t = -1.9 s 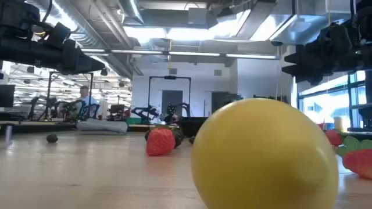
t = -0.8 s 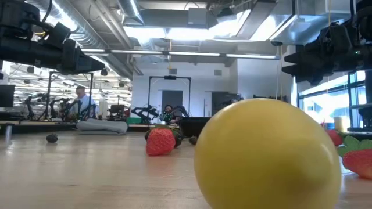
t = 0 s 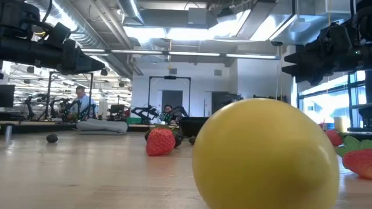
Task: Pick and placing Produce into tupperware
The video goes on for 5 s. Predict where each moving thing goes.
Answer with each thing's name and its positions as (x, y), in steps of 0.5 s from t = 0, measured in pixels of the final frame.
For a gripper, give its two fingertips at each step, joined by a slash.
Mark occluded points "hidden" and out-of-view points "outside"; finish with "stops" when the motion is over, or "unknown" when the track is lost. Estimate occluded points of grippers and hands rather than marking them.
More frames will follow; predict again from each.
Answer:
robot's right gripper: (284, 59)/(282, 69) (284, 59)/(282, 69) (284, 59)/(282, 69) (284, 59)/(282, 69) (284, 59)/(282, 69) (286, 52)/(283, 63) (291, 63)/(295, 75) (317, 101)/(326, 107) (322, 123)/(324, 121) (333, 142)/(332, 138) (336, 149)/(335, 146)

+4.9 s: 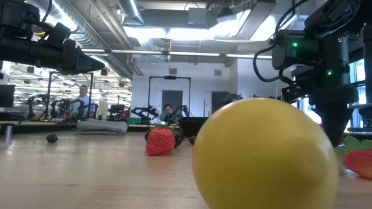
robot's right gripper: (336, 149)/(335, 146) (335, 149)/(334, 147) (252, 105)/(255, 107) (201, 56)/(205, 59) (210, 75)/(215, 77) (206, 109)/(211, 108) (206, 109)/(211, 109) (206, 109)/(212, 110) (203, 107)/(212, 110) (238, 91)/(244, 98) (263, 127)/(272, 131)

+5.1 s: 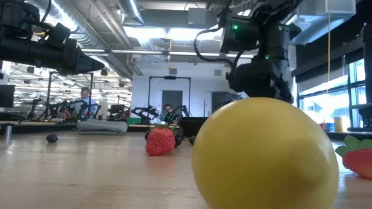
robot's right gripper: (259, 131)/(269, 135) (259, 141)/(268, 144) (253, 134)/(255, 135) (191, 79)/(193, 79) (213, 111)/(215, 111) (211, 113)/(217, 113) (214, 107)/(212, 110) (210, 104)/(206, 105) (215, 124)/(210, 124) (218, 133)/(214, 132) (254, 134)/(248, 134)

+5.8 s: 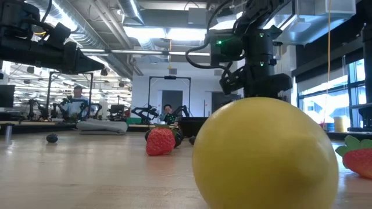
red toy strawberry: hidden hidden hidden hidden hidden (192, 92) (198, 116) hidden hidden hidden hidden
robot's right gripper: (265, 133)/(262, 132) (261, 135)/(259, 134) (260, 138)/(259, 137) (260, 137)/(260, 137) (244, 127)/(244, 127) (203, 96)/(203, 96) (209, 119)/(210, 119) (210, 120)/(212, 117) (224, 94)/(220, 99) (278, 118)/(255, 115) (303, 139)/(271, 129)

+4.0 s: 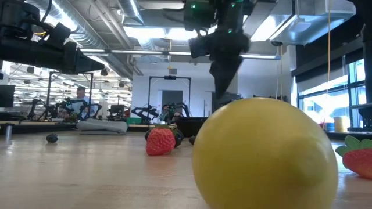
robot's right gripper: (224, 94)/(220, 99) (278, 118)/(255, 115) (303, 139)/(271, 129) (310, 156)/(276, 145) (295, 153)/(284, 149) (223, 108)/(221, 107) (202, 110)/(203, 110) (203, 111)/(205, 111) (203, 111)/(205, 112) (241, 115)/(233, 114) (269, 112)/(253, 112)

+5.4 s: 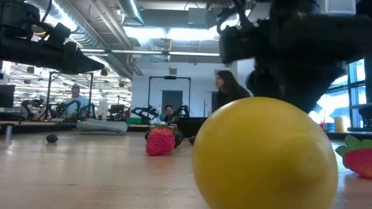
robot's right gripper: (289, 139)/(266, 135) (303, 159)/(281, 152) (265, 141)/(260, 140) (203, 101)/(204, 101) (209, 113)/(210, 112) (207, 115)/(210, 113) (211, 92)/(210, 99) (241, 71)/(227, 84) (236, 39)/(214, 62) (275, 78)/(236, 99) (293, 146)/(247, 144)

